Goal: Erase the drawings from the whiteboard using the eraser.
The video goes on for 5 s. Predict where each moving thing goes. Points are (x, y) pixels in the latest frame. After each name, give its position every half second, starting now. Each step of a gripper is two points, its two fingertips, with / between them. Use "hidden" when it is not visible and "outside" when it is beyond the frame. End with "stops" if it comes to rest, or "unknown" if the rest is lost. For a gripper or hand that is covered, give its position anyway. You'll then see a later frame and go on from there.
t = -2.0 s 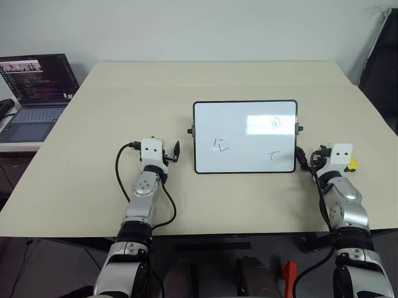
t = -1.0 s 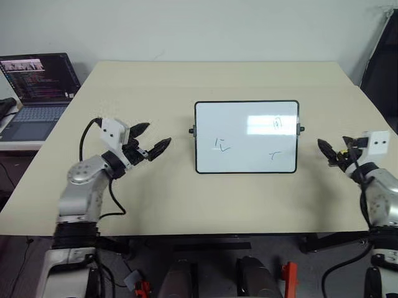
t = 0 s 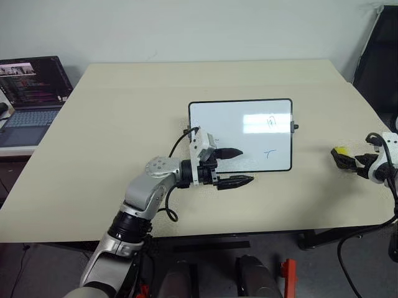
yellow and black eraser: (342, 157) (342, 157) (301, 148) (259, 139) (223, 139) (229, 149) (235, 141) (227, 151) (226, 146) (246, 158) (302, 142)
left gripper: (243, 153)/(254, 178) (241, 154)/(252, 179) (218, 151)/(231, 174) (194, 149)/(209, 169) (175, 147)/(191, 165) (175, 145)/(192, 163) (178, 142)/(194, 161) (180, 142)/(196, 160) (180, 142)/(196, 161) (191, 142)/(205, 163) (214, 142)/(225, 168)
right gripper: (333, 155)/(354, 156) (332, 155)/(346, 155) (292, 148)/(304, 145) (253, 141)/(262, 134) (218, 143)/(226, 133) (223, 154)/(230, 144) (229, 146)/(237, 136) (222, 156)/(230, 146) (221, 150)/(229, 141) (238, 163)/(248, 153) (290, 145)/(304, 138)

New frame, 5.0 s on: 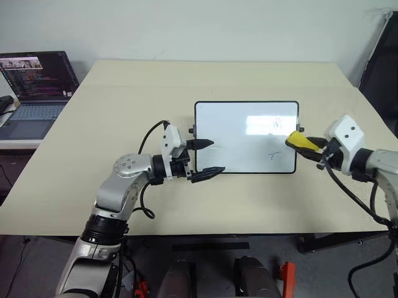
yellow and black eraser: (302, 142) (304, 141) (292, 143) (277, 147) (267, 167) (292, 145) (274, 148) (319, 145) (317, 136) (305, 123) (295, 112)
left gripper: (214, 142)/(225, 168) (212, 140)/(223, 166) (208, 140)/(219, 166) (205, 140)/(217, 166) (205, 139)/(217, 165) (206, 138)/(218, 164) (206, 136)/(218, 163) (180, 125)/(193, 151) (181, 126)/(193, 152) (184, 125)/(196, 152) (187, 127)/(199, 153)
right gripper: (290, 145)/(304, 138) (292, 143)/(307, 136) (283, 146)/(295, 138) (271, 150)/(280, 142) (261, 171)/(271, 163) (286, 149)/(295, 142) (266, 151)/(277, 145) (307, 149)/(321, 141) (306, 139)/(320, 131) (297, 126)/(309, 119) (289, 115)/(300, 108)

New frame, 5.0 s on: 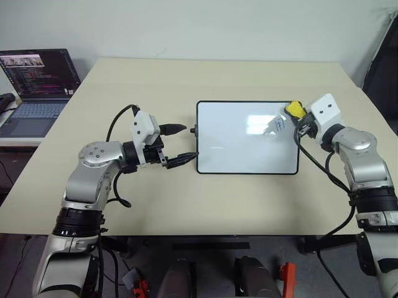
yellow and black eraser: (295, 112) (299, 107) (283, 116) (267, 126) (266, 123) (254, 126) (282, 113) (309, 100) (352, 110) (352, 136) (351, 163)
left gripper: (187, 127)/(199, 153) (187, 124)/(200, 150) (186, 124)/(199, 150) (186, 124)/(199, 149) (186, 124)/(199, 149) (186, 124)/(199, 148) (193, 125)/(205, 151) (199, 127)/(211, 153) (213, 131)/(224, 158) (216, 133)/(227, 160) (218, 135)/(229, 163)
right gripper: (289, 115)/(300, 108) (293, 111)/(304, 104) (277, 119)/(288, 113) (262, 129)/(272, 123) (261, 127)/(271, 120) (250, 130)/(259, 123) (275, 117)/(287, 110) (300, 104)/(314, 97) (342, 114)/(359, 108) (340, 138)/(357, 133) (339, 162)/(356, 158)

